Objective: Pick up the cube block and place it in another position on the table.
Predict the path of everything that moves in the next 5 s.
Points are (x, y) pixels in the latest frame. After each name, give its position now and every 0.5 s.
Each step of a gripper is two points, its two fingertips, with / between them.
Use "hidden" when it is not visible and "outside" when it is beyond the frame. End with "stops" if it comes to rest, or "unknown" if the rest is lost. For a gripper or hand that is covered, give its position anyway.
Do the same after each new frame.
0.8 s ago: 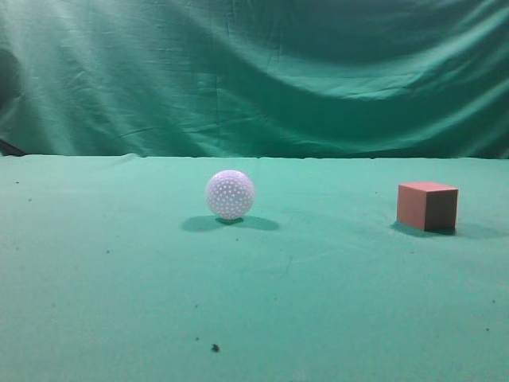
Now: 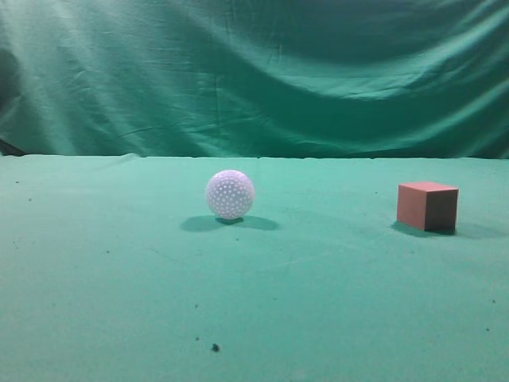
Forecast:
red cube block: (427, 206) (427, 206) (427, 206) (427, 206) (427, 206) (428, 204) (422, 178) (396, 132) (382, 161) (383, 175) (383, 175)
black robot gripper: outside outside outside outside outside outside (407, 186)/(448, 182) (381, 139)/(417, 137) (364, 164)/(406, 161) (360, 175)/(414, 170) outside

